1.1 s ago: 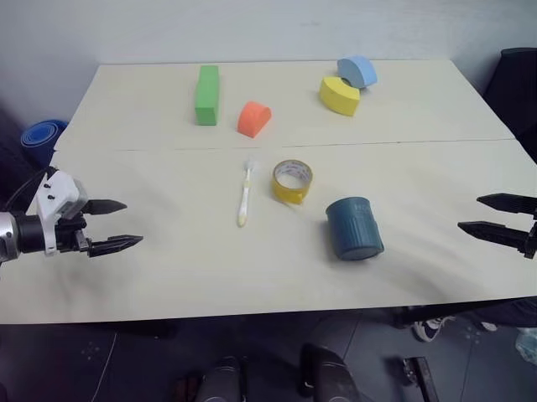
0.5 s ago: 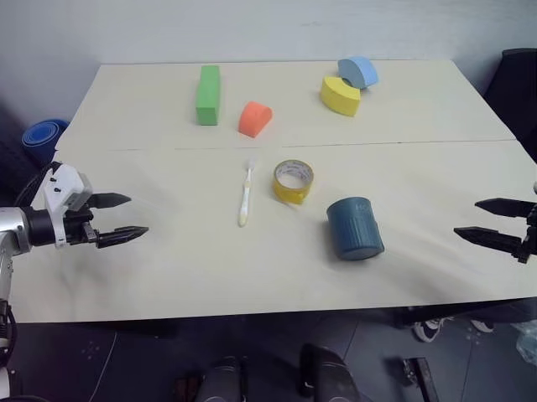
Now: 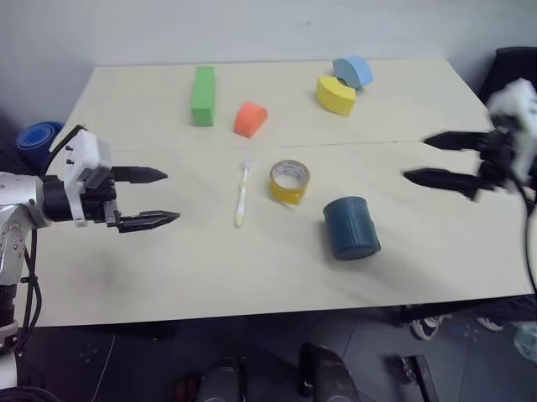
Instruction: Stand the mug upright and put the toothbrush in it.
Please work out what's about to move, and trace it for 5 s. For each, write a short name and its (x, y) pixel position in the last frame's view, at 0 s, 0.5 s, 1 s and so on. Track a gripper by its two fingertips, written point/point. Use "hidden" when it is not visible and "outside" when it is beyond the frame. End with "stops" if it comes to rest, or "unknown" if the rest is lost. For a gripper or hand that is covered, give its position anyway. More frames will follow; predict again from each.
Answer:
yellow tape roll: (289, 182) (284, 181) (281, 178) (325, 168) (477, 185) (474, 252) (478, 264) (476, 262) (473, 260) (468, 256) (462, 253)
dark teal mug: (351, 228) (347, 227) (343, 225) (343, 227) (357, 230) (360, 230) (366, 233) (357, 233) (343, 226) (316, 194) (300, 181)
white and yellow toothbrush: (243, 193) (238, 193) (232, 194) (232, 194) (246, 193) (250, 193) (255, 192) (254, 192) (251, 192) (246, 192) (241, 193)
left gripper: (168, 176)/(180, 215) (198, 178)/(206, 220) (205, 175)/(211, 219) (209, 166)/(216, 210) (247, 165)/(249, 211) (284, 174)/(278, 225) (283, 176)/(279, 227) (278, 174)/(276, 225) (270, 167)/(271, 217) (246, 143)/(257, 188) (222, 130)/(242, 169)
right gripper: (422, 141)/(402, 174) (331, 158)/(318, 183) (284, 176)/(277, 193) (319, 167)/(312, 182) (473, 177)/(462, 191) (466, 229)/(457, 231) (397, 204)/(394, 206) (382, 219)/(380, 223) (365, 223)/(364, 228) (340, 184)/(336, 189) (329, 166)/(321, 173)

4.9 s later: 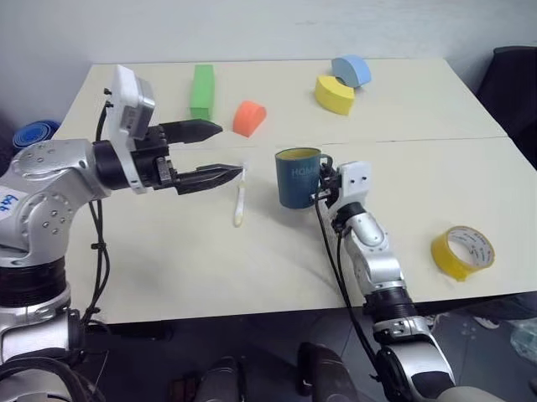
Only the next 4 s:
yellow tape roll: (462, 253) (459, 251) (466, 255) (479, 265) (479, 265) (479, 265) (480, 265) (483, 267) (485, 268)
dark teal mug: (300, 178) (299, 196) (306, 196) (320, 197) (320, 197) (320, 197) (320, 197) (323, 197) (325, 197)
white and yellow toothbrush: (242, 193) (239, 193) (245, 192) (258, 190) (256, 190) (250, 175) (262, 127) (310, 161) (346, 191)
left gripper: (223, 129)/(243, 168) (216, 133)/(235, 173) (227, 154)/(241, 186) (250, 180)/(254, 185) (268, 180)/(271, 185) (260, 163)/(263, 167) (264, 111)/(269, 115) (301, 120)/(317, 127) (329, 121)/(360, 133)
right gripper: (328, 163)/(321, 168) (331, 176)/(317, 193) (358, 188)/(337, 205) (366, 151)/(350, 188) (356, 168)/(342, 206) (370, 172)/(351, 210) (403, 160)/(375, 193) (413, 159)/(382, 186) (421, 158)/(388, 181)

